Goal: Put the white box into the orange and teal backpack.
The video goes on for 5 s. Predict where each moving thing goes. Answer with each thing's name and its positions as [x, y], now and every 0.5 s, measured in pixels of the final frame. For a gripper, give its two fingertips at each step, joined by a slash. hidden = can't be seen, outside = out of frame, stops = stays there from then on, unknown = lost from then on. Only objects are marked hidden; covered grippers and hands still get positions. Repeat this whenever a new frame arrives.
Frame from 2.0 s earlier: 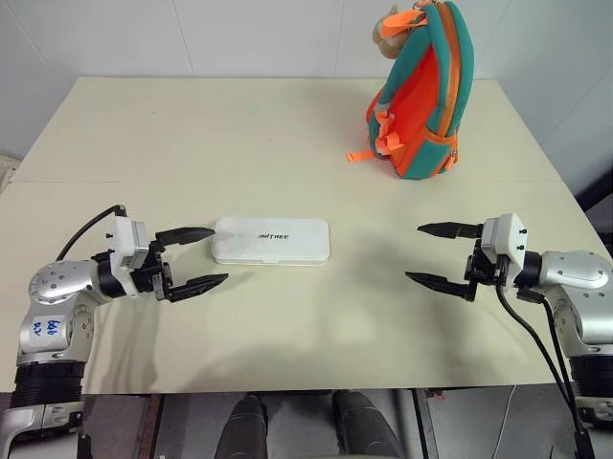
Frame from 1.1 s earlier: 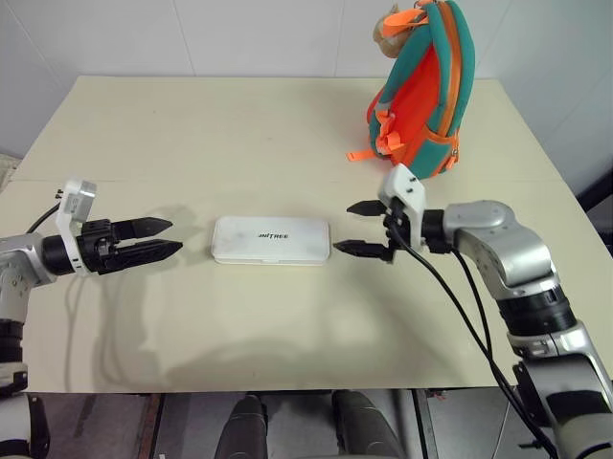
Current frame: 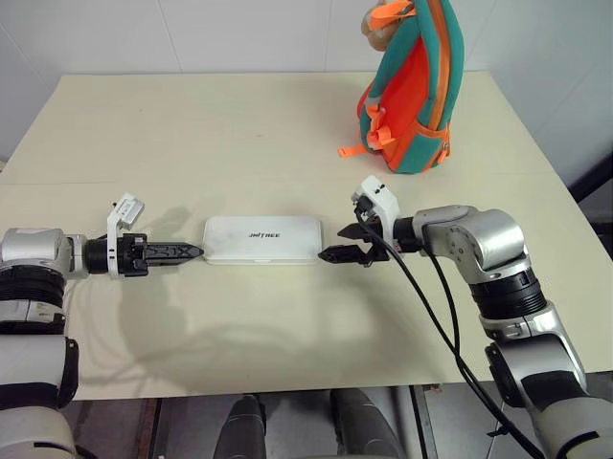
white box: [262, 240] [268, 238] [274, 239] [283, 239] [289, 240] [290, 238] [292, 237] [295, 236] [286, 235] [276, 238] [269, 234]
left gripper: [193, 254]/[205, 251] [208, 250]/[216, 239] [218, 257]/[229, 241] [228, 261]/[239, 243] [237, 260]/[244, 243] [225, 256]/[227, 240] [235, 251]/[239, 234] [244, 245]/[251, 227] [249, 245]/[258, 227] [252, 245]/[261, 227] [248, 244]/[256, 230]
right gripper: [336, 233]/[317, 255] [326, 234]/[306, 256] [331, 242]/[312, 264] [340, 236]/[324, 265] [347, 237]/[334, 268] [356, 233]/[343, 256] [354, 231]/[339, 252] [352, 229]/[336, 248] [342, 223]/[328, 243] [334, 228]/[320, 249] [365, 204]/[345, 221]

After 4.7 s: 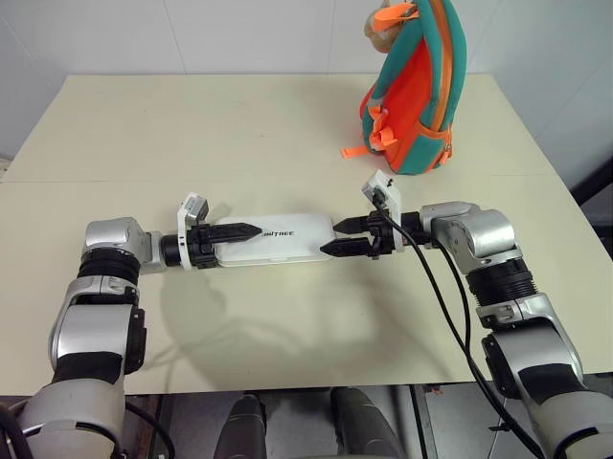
white box: [275, 239] [265, 231] [254, 223] [246, 219] [243, 219] [247, 217] [265, 212] [285, 215] [286, 221] [289, 218] [268, 217]
orange and teal backpack: [417, 92] [415, 91] [414, 90] [410, 88] [399, 86] [399, 90] [428, 114] [489, 172] [500, 188] [502, 188] [489, 182]
tan plush keychain: [388, 29] [387, 28] [385, 28] [382, 27] [370, 27] [366, 31] [385, 50] [436, 101] [447, 113] [449, 113] [443, 107]
left gripper: [254, 245]/[262, 230] [245, 243]/[252, 230] [236, 241]/[242, 230] [229, 242]/[234, 232] [227, 243]/[232, 234] [232, 241]/[237, 232] [248, 236]/[253, 227] [267, 238]/[272, 228] [267, 243]/[272, 234] [270, 240]/[275, 230] [252, 240]/[256, 230]
right gripper: [332, 228]/[319, 249] [387, 189]/[363, 203] [442, 150]/[407, 157] [472, 115]/[430, 115] [447, 108]/[414, 112] [441, 114]/[415, 120] [472, 152]/[449, 157] [531, 216]/[505, 223] [545, 233]/[508, 242] [578, 240]/[521, 257] [508, 199]/[457, 212]

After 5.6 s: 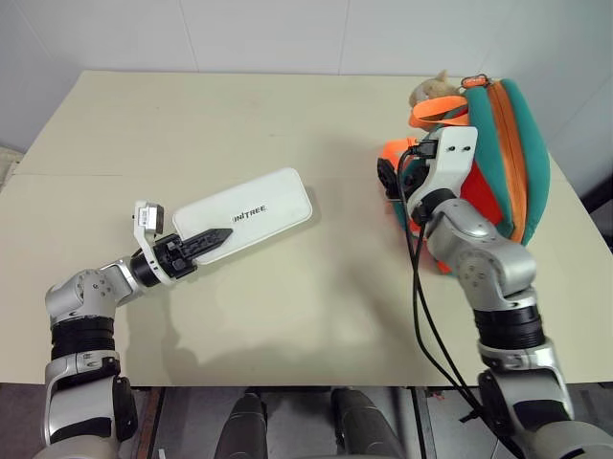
white box: [243, 216] [235, 208] [187, 198] [149, 172] [152, 148] [180, 158] [194, 222] [212, 220] [280, 193] hidden hidden
orange and teal backpack: [474, 174] [460, 172] [376, 183] [341, 202] [344, 212] [346, 214] [345, 224] [346, 221] [372, 206] [375, 202] [371, 201]
tan plush keychain: [436, 100] [438, 103] [312, 145] [269, 188] [278, 204] [278, 209] [267, 244] [258, 227] [288, 178] [296, 170] [295, 174]
left gripper: [230, 240]/[234, 230] [223, 233]/[226, 224] [180, 224]/[182, 214] [145, 207]/[144, 196] [144, 193]/[142, 182] [165, 202]/[165, 192] [174, 236]/[174, 246] [191, 218]/[192, 240] [252, 186]/[254, 212] [293, 178]/[295, 204] [327, 177]/[329, 202]
right gripper: [424, 150]/[379, 159] [397, 149]/[379, 151] [341, 203]/[332, 198] [340, 250]/[335, 245] [350, 266]/[345, 262] [343, 269]/[338, 265] [341, 272]/[336, 268] [336, 269]/[331, 265] [336, 257]/[331, 252] [333, 255]/[328, 250] [329, 255]/[324, 250]

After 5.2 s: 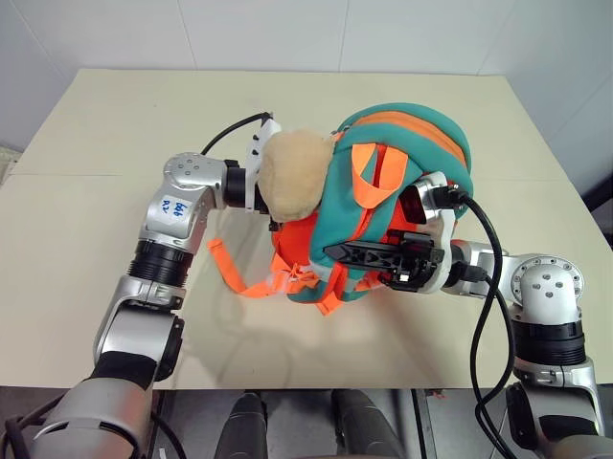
orange and teal backpack: [370, 201] [365, 202] [361, 200] [361, 200] [360, 201] [359, 201] stops
tan plush keychain: [295, 175] [273, 190] [272, 188] [267, 183] [261, 177] [264, 181] [267, 185] [270, 188] [276, 188] [274, 184] [261, 190]
left gripper: [341, 176]/[343, 202] [328, 170]/[333, 219] [235, 180]/[245, 227] [230, 170]/[232, 214] [226, 152]/[231, 196] [239, 166]/[242, 196] [252, 180]/[254, 196] [244, 172]/[244, 179] [244, 156]/[252, 200] [259, 174]/[264, 213] [246, 185]/[247, 200]
right gripper: [328, 255]/[323, 251] [324, 256]/[319, 251] [324, 256]/[319, 251] [322, 257]/[318, 252] [321, 257]/[316, 252] [320, 257]/[315, 252] [319, 257]/[315, 252] [319, 257]/[314, 252] [317, 254]/[312, 249] stops

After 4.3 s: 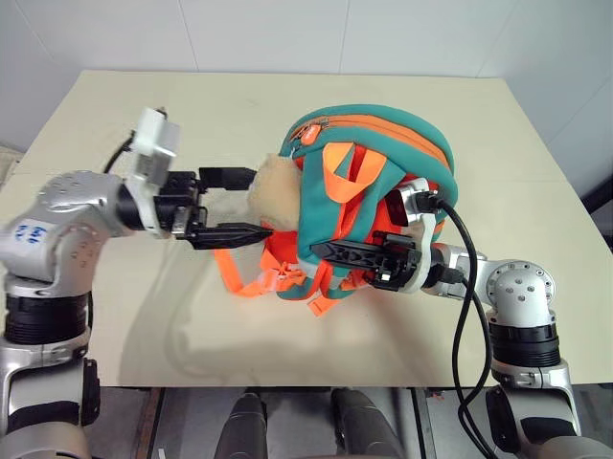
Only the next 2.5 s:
orange and teal backpack: [357, 200] [356, 199] [354, 199] [366, 199] [379, 203] [381, 206]
tan plush keychain: [280, 192] [266, 172] [253, 216] [249, 241] [260, 234] [261, 230]
left gripper: [264, 178]/[273, 231] [250, 167]/[251, 185] [239, 210]/[241, 223] [237, 228]/[240, 248] [222, 220]/[229, 256] [206, 208]/[216, 251]
right gripper: [315, 252]/[310, 248] [315, 252]/[310, 248] [312, 250]/[308, 246] [324, 251]/[315, 250] [390, 238]/[378, 265] [445, 224]/[431, 266]

